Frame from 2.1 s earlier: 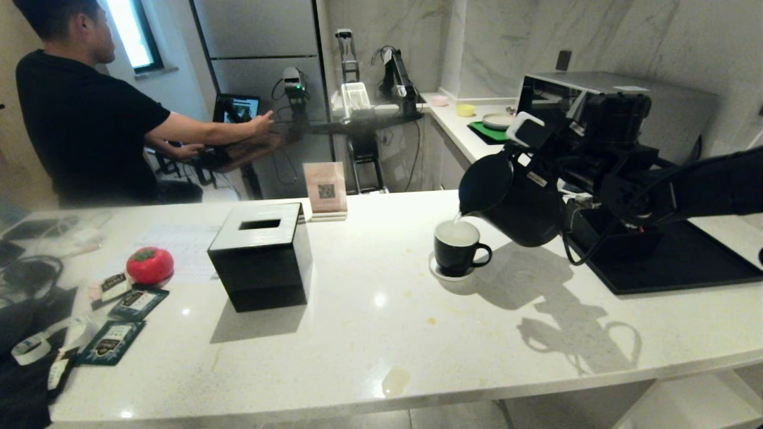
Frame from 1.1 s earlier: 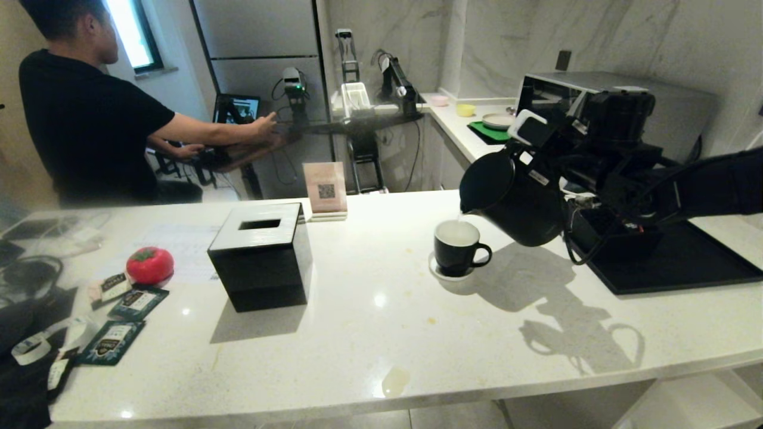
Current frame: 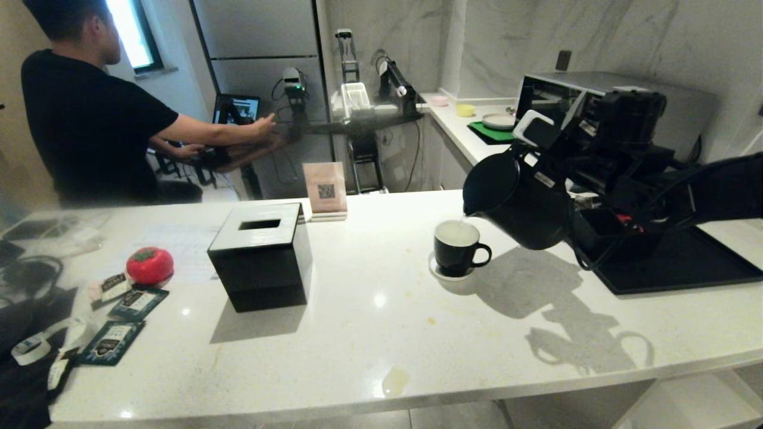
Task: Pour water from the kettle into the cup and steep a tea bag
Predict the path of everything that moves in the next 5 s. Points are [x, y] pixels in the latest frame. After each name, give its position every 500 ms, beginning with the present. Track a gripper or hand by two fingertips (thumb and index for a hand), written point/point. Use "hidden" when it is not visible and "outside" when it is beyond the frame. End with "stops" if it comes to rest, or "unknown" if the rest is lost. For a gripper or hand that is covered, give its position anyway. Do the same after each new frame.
black electric kettle: [520, 199] [521, 200] [522, 202] [525, 205] [534, 203] [541, 203] [557, 204] [580, 205] [627, 204] [685, 214] [738, 220]
human hand on the right: [272, 114]/[277, 122] [273, 113]/[277, 120] [265, 106]/[270, 114] [257, 102]/[262, 112] [254, 101]/[258, 111] [253, 98]/[256, 108] [255, 99]/[257, 110] [259, 111]/[257, 121] [255, 122]/[266, 125] [257, 126]/[269, 130] [261, 129]/[274, 133]
robot's right gripper: [536, 141]/[543, 132] [536, 142]/[544, 132] [537, 142]/[545, 133] [543, 148]/[551, 139] [556, 148]/[566, 140] [568, 147]/[578, 140] [596, 153]/[608, 147] [626, 158]/[641, 154] [689, 159]/[706, 157] outside outside

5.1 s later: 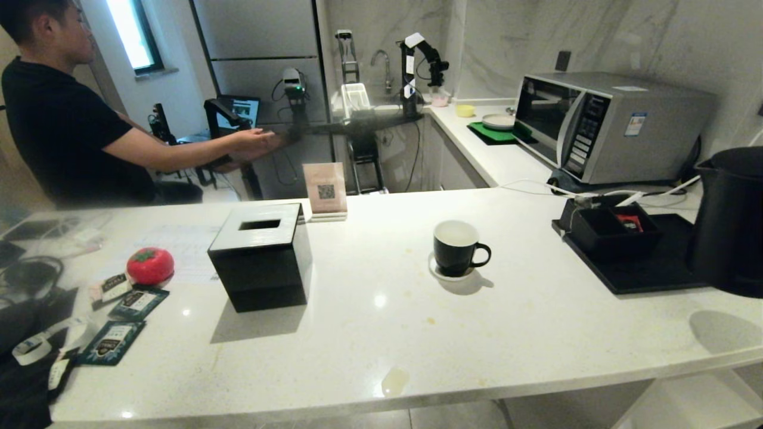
black electric kettle: [745, 220] [755, 229] [759, 237] [756, 229] [744, 221] [728, 217] [723, 218] [721, 219] stops

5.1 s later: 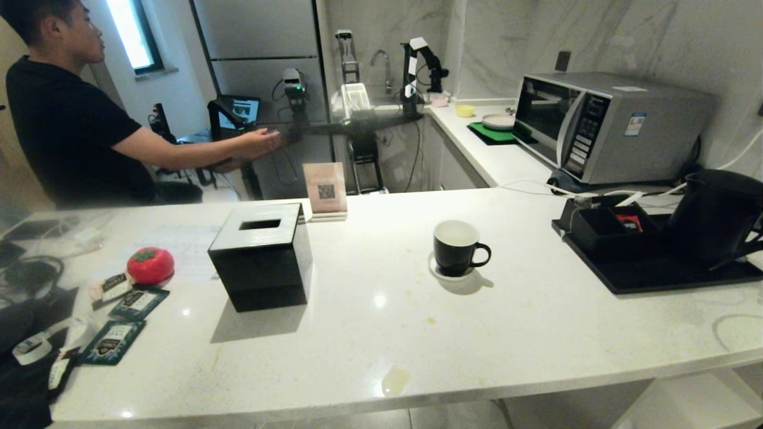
human hand on the right: [266, 129]/[279, 132] [266, 129]/[279, 133] [266, 129]/[279, 134] [265, 129]/[279, 135] [261, 128]/[276, 134] [258, 126]/[272, 133] [256, 122]/[270, 128] [255, 116]/[268, 120] [255, 111]/[267, 114] [262, 114]/[269, 119] [268, 118]/[272, 125]
robot's right gripper: [762, 213]/outside [761, 224]/outside outside outside outside outside outside outside stops

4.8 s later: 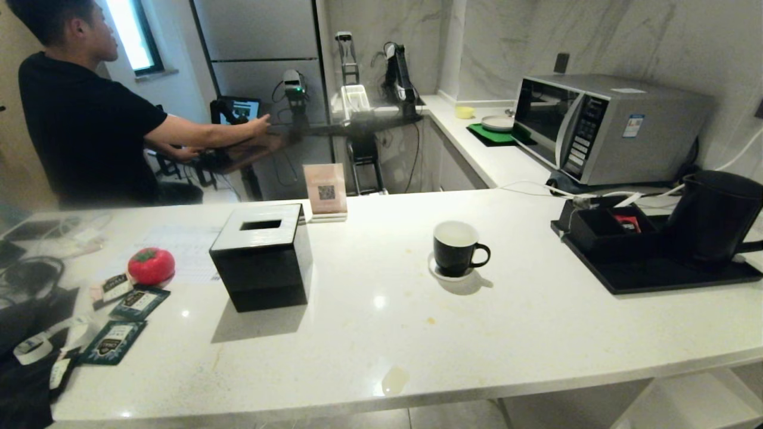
human hand on the right: [266, 116]/[271, 123] [271, 121]/[274, 129] [271, 120]/[274, 127] [263, 119]/[267, 126] [259, 115]/[263, 122] [260, 112]/[264, 120] [261, 111]/[265, 119] [263, 110]/[266, 119] [263, 109]/[267, 118] [259, 108]/[262, 116] [249, 106]/[252, 115]
robot's right gripper: outside outside outside outside [756, 219]/[758, 220] [695, 167]/[696, 168] [649, 161]/[650, 161] [623, 169]/[624, 169] [598, 182]/[619, 183] [586, 187]/[624, 188] [581, 194]/[624, 196]

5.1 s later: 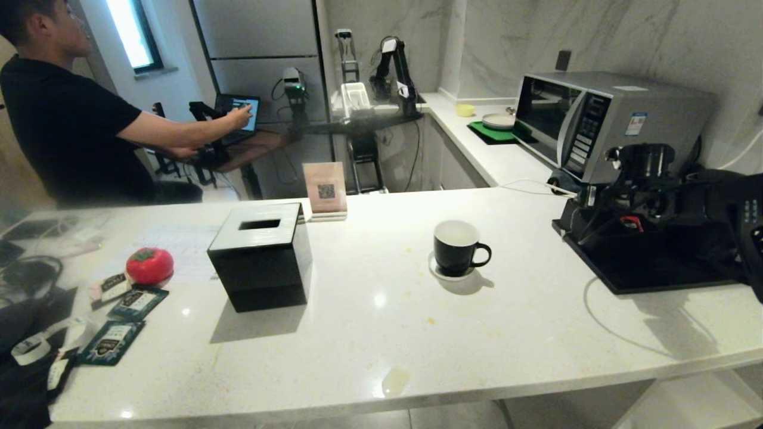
tea bag with string and tag: [584, 203] [584, 203] [584, 203] [584, 203] [584, 203] [584, 203] [584, 203] [585, 201] [590, 195] [598, 186] [606, 177]
human hand on the right: [248, 106]/[250, 114] [240, 102]/[246, 111] [235, 98]/[238, 107] [228, 94]/[232, 103] [230, 91]/[235, 99] [239, 80]/[247, 87] [243, 76]/[250, 83] [250, 71]/[257, 79] [256, 69]/[263, 77] [259, 70]/[267, 77] [263, 70]/[271, 78]
human hand on the left: [191, 149]/[198, 154] outside [168, 111]/[176, 116] [162, 114]/[169, 118] [163, 106]/[171, 111] [168, 98]/[176, 102] outside outside outside outside outside
robot's right gripper: [580, 195]/[624, 197] [577, 195]/[623, 198] [578, 191]/[625, 196] [577, 192]/[624, 197] [576, 195]/[623, 201] [581, 198]/[617, 202] [599, 203]/[600, 203] [600, 199]/[601, 199] [605, 191]/[606, 191] [613, 181]/[614, 182] [619, 171]/[620, 171]

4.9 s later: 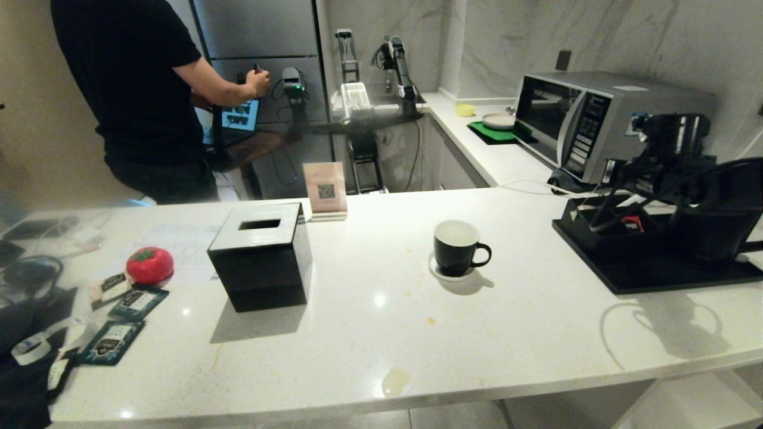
tea bag with string and tag: [604, 179] [615, 166] [629, 136] [627, 127] [624, 118] [621, 109] [615, 100] [590, 99] [565, 98] [538, 99] [515, 112]
human hand on the right: [262, 70]/[271, 77] [265, 72]/[273, 79] [267, 74]/[274, 80] [254, 79]/[262, 85] [241, 84]/[249, 90] [228, 89]/[237, 96] [221, 100]/[228, 112] [223, 106]/[229, 117] [226, 111]/[229, 122] [228, 116]/[232, 126] [230, 117]/[235, 126]
robot's right gripper: [618, 172]/[619, 172] [626, 160]/[627, 160] [642, 134]/[643, 134] [643, 120]/[645, 120] [637, 112]/[638, 112] [625, 102]/[626, 102] [624, 92]/[625, 92] [618, 81]/[619, 81] [587, 80]/[588, 80] [544, 86]/[545, 86] [523, 100]/[525, 100]

